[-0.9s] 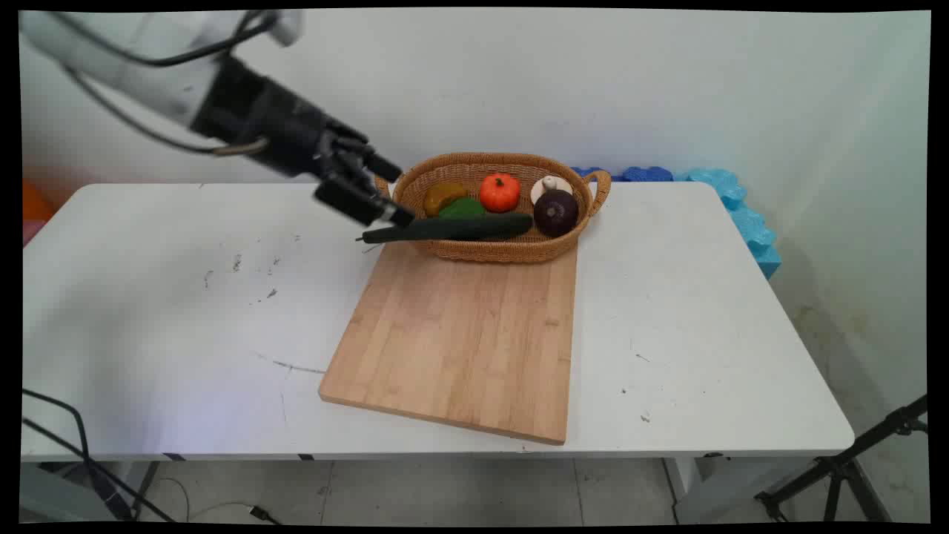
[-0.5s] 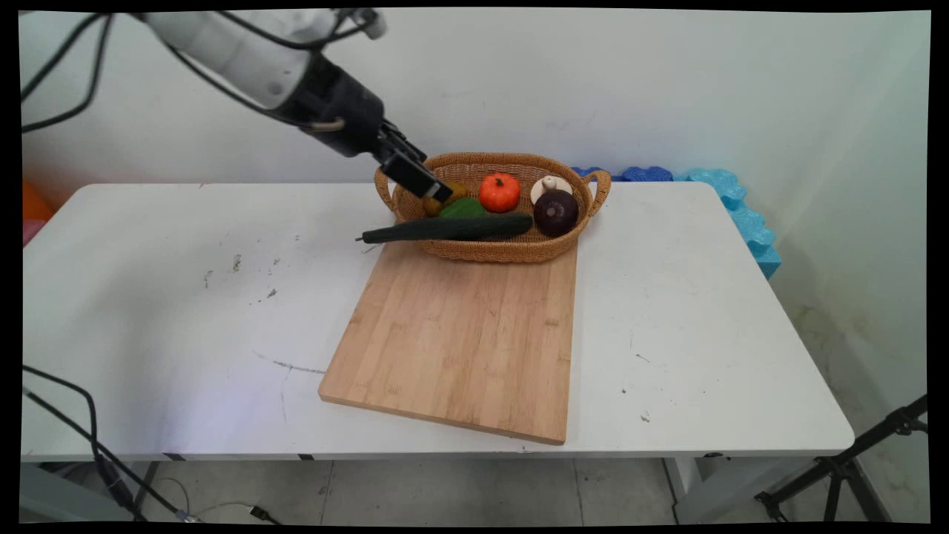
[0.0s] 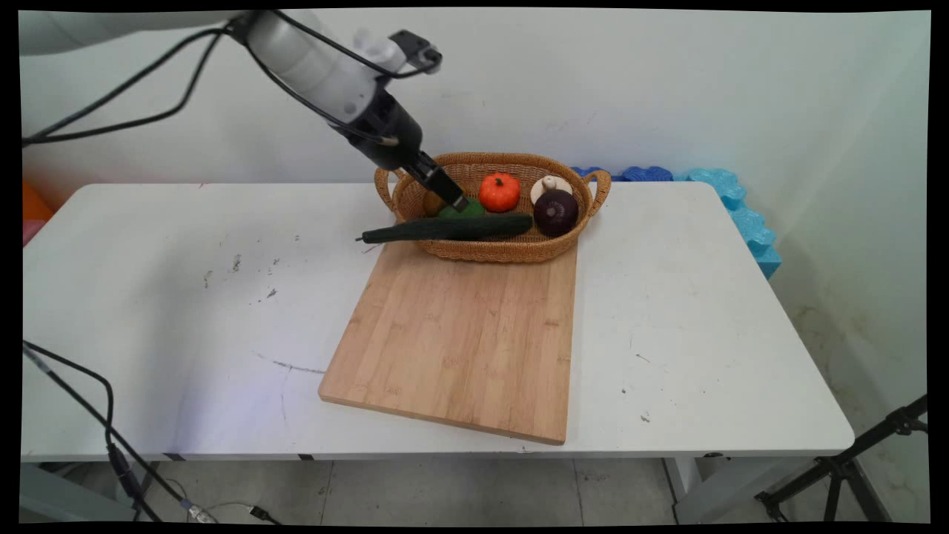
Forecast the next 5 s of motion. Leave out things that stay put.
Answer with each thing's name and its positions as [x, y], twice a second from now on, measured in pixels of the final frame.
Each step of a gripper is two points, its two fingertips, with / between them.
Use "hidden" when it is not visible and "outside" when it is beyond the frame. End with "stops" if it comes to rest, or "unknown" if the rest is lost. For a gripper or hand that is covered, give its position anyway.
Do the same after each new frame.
long dark green cucumber: [452, 228] [452, 228] [452, 228] [456, 228] [457, 216] [451, 192] [446, 168] [429, 180] [421, 232] [422, 285] [430, 317]
round purple eggplant: [555, 212] [555, 212] [555, 212] [558, 212] [549, 213] [529, 214] [508, 215] stops
black robot gripper: [464, 206]/[451, 191] [470, 217]/[455, 201] [472, 233]/[459, 213] [474, 238]/[463, 218] [472, 224]/[463, 207] [466, 203]/[458, 187] [460, 181]/[453, 167] [437, 194]/[434, 177] [419, 245]/[424, 226] [410, 300]/[421, 279] [419, 331]/[429, 310]

